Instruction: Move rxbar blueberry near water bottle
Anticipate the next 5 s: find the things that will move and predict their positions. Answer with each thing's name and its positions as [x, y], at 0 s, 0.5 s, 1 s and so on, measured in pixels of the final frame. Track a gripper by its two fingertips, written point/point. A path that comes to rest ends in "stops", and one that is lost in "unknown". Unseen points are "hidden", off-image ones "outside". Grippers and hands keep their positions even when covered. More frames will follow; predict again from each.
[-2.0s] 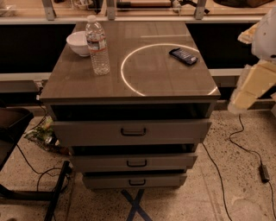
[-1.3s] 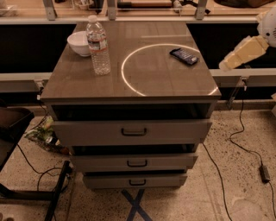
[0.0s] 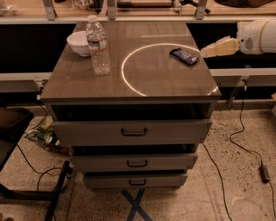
robot gripper: [202, 54]/[238, 26] [196, 54]/[229, 30] [191, 54]/[219, 34] [186, 58]/[212, 38] [182, 62]/[206, 42] [176, 64]/[199, 45] [173, 66]/[196, 47] [176, 62]/[192, 48] [178, 58]/[187, 48] [179, 56]/[185, 48] [179, 56]/[185, 48]

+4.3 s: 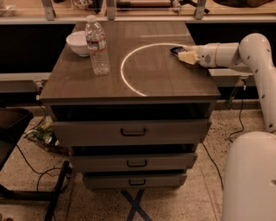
dark blue snack bar: [184, 54] [184, 54] [184, 54] [184, 54] [184, 54] [184, 54] [184, 54] [184, 52] [183, 44] [180, 48] [178, 51]
robot gripper: [179, 56]/[185, 48] [179, 56]/[185, 48] [179, 56]/[185, 48] [179, 56]/[185, 48] [179, 56]/[185, 48] [179, 56]/[185, 48] [179, 56]/[185, 48] [179, 54]/[184, 46] [178, 47]/[184, 39] [175, 43]/[183, 34] [172, 40]/[182, 29]

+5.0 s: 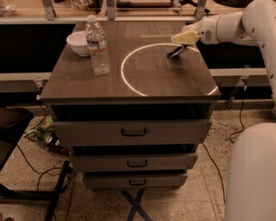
dark blue snack bar: [178, 51] [180, 54] [183, 56] [185, 58] [185, 58] [185, 58] [187, 57] [189, 56] [190, 55] [192, 54] [192, 54]
robot gripper: [172, 40]/[182, 29] [172, 43]/[189, 30] [173, 46]/[196, 31] [174, 49]/[202, 33] [176, 54]/[204, 38] [177, 59]/[201, 45] [178, 60]/[197, 48] [179, 58]/[196, 49] [181, 57]/[194, 49] [183, 56]/[191, 49] [185, 55]/[190, 50]

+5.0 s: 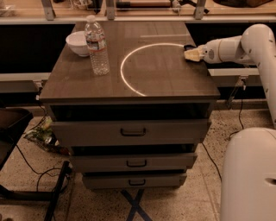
dark blue snack bar: [192, 54] [192, 54] [192, 54] [192, 54] [188, 43] [181, 28] [175, 14] [169, 20] [162, 34] [149, 49] [137, 65]
robot gripper: [185, 55]/[190, 50] [185, 55]/[190, 50] [185, 55]/[190, 50] [185, 55]/[190, 50] [182, 45]/[187, 39] [177, 30]/[184, 22] [172, 16]/[179, 6] [168, 22]/[174, 10] [160, 37]/[166, 25] [149, 52]/[153, 40] [137, 67]/[139, 56]

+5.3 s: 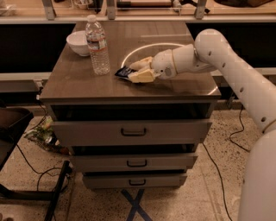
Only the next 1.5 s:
dark blue snack bar: [129, 75] [128, 75] [128, 78] [127, 81]
robot gripper: [129, 77]/[131, 66] [128, 78]/[130, 67] [127, 82]/[129, 69] [125, 86]/[128, 70]

